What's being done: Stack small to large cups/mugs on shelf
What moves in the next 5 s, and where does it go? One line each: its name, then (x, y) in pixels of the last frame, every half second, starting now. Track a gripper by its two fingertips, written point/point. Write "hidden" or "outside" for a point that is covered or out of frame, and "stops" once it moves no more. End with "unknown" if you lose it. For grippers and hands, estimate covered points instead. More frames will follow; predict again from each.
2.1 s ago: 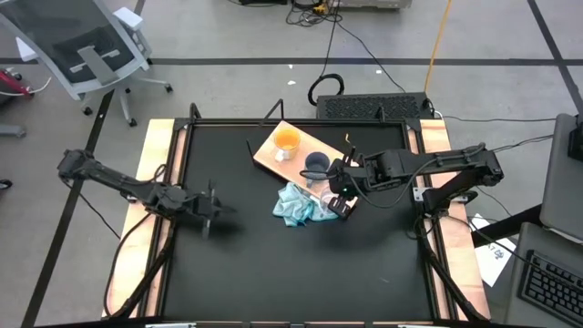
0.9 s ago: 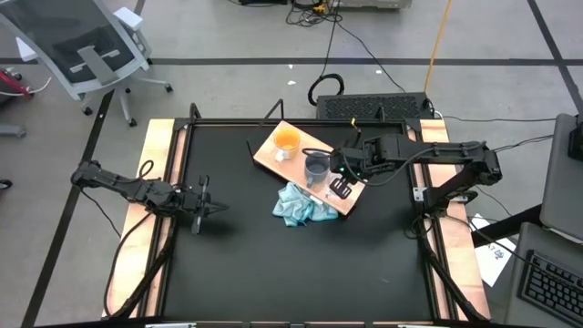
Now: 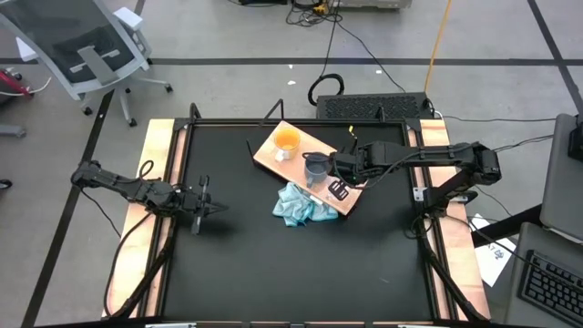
right gripper: (337, 178)/(335, 182) (338, 178)/(336, 183) (340, 177)/(336, 184) (346, 171)/(342, 180) (347, 167)/(343, 177) (343, 167)/(340, 177) (342, 168)/(338, 177) (340, 168)/(337, 177) (339, 165)/(336, 174) (338, 161)/(335, 169) (341, 172)/(340, 177)

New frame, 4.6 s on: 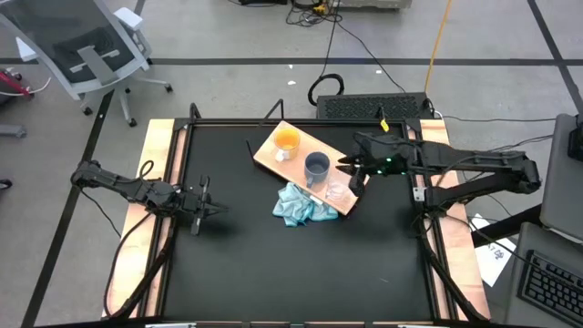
right gripper: (338, 160)/(335, 168) (342, 175)/(341, 179) (346, 188)/(346, 190) (348, 197)/(348, 199) (354, 201)/(354, 203) (362, 198)/(362, 200) (367, 196)/(367, 198) (371, 198)/(371, 200) (379, 199)/(379, 200) (378, 205)/(378, 207) (388, 221)/(389, 223)

